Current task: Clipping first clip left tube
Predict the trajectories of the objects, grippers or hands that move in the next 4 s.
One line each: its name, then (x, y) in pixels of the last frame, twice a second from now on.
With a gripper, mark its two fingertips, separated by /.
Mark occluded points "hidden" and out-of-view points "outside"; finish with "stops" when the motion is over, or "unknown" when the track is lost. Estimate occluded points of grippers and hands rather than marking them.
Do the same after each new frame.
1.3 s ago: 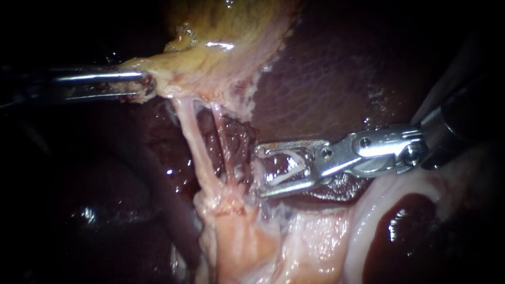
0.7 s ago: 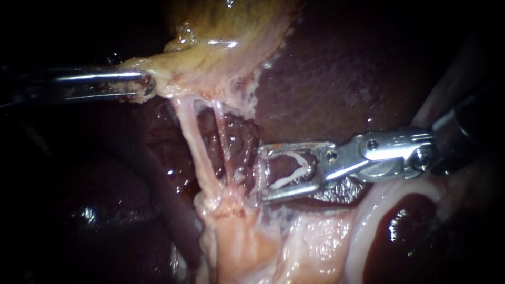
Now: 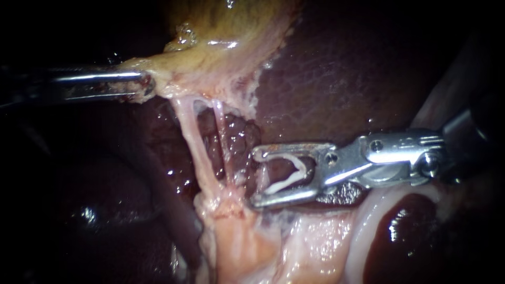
white surgical clip: (284, 172) (268, 175) (252, 177) (235, 183) (218, 192) (200, 205) (188, 217) (183, 217) (183, 214)
thick pale pink tube: (197, 148) (197, 148) (197, 148) (197, 149) (195, 151) (190, 155) (183, 162) (181, 162) (181, 158)
right gripper: (253, 152)/(252, 203) (239, 155)/(236, 204) (225, 158)/(219, 206) (209, 165)/(202, 211) (190, 176)/(184, 221) (171, 190)/(166, 235) (158, 207)/(156, 238) (153, 213)/(152, 226) (152, 209)/(152, 222)

